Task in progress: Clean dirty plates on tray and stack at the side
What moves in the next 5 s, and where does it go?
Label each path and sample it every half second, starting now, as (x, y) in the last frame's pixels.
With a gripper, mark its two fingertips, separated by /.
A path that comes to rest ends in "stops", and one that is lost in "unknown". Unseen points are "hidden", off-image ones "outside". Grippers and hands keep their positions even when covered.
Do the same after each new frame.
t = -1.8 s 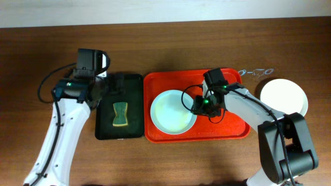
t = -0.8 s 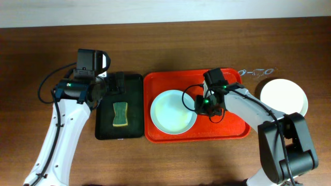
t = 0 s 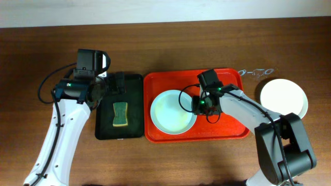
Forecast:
light blue plate: (174, 112) (174, 112) (174, 112) (174, 112) (174, 110) (173, 102) (153, 98) (139, 99) (132, 102) (127, 107) (120, 111)
robot's left gripper: (93, 85)/(120, 81) (89, 84)/(117, 79) (55, 91)/(80, 76) stops
robot's right gripper: (194, 110)/(199, 111) (194, 110)/(199, 110) (196, 110)/(197, 110) (193, 109)/(199, 110) (196, 110)/(196, 110) (196, 103)/(196, 103) (177, 102)/(177, 102) (161, 96)/(161, 96) (153, 101)/(154, 101) (150, 100)/(150, 100) (137, 100)/(137, 100)

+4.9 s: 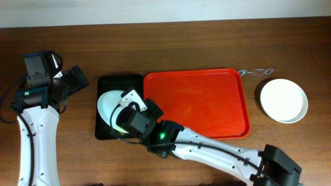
light blue plate: (120, 112) (119, 108) (118, 105) (119, 103) (121, 96) (143, 85) (244, 77) (295, 102) (283, 100) stops
robot's right gripper: (139, 101)/(139, 101) (129, 102)/(129, 102) (125, 98)/(125, 98) (126, 94)/(126, 94) (137, 87)/(137, 87) (168, 80)/(168, 80) (266, 89)/(266, 89) (314, 117)/(314, 117) (303, 107)/(310, 119) (228, 94)/(253, 95) (227, 94)/(251, 95)

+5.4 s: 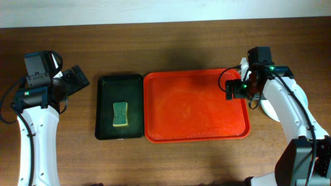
robot's left gripper: (56, 91)/(81, 76) (56, 91)/(81, 76) (56, 91)/(81, 76) (56, 91)/(81, 76) (56, 91)/(81, 76) (56, 91)/(81, 76) (56, 91)/(81, 76) (56, 91)/(81, 76) (56, 91)/(81, 76) (49, 89)/(75, 74) (31, 110)/(63, 93)
robot's right gripper: (227, 94)/(251, 95) (236, 84)/(264, 84) (256, 89)/(291, 90) (290, 159)/outside (267, 134)/(307, 131) (248, 106)/(281, 102) (231, 113)/(257, 111) stops

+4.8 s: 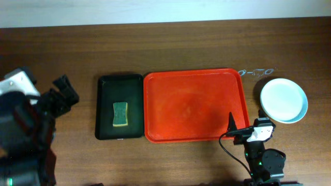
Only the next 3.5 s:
robot's left gripper: (32, 94)/(63, 77) (58, 139)/(87, 126) (39, 121)/(75, 122) (81, 119)/(108, 116) (83, 118)/(111, 117) stops

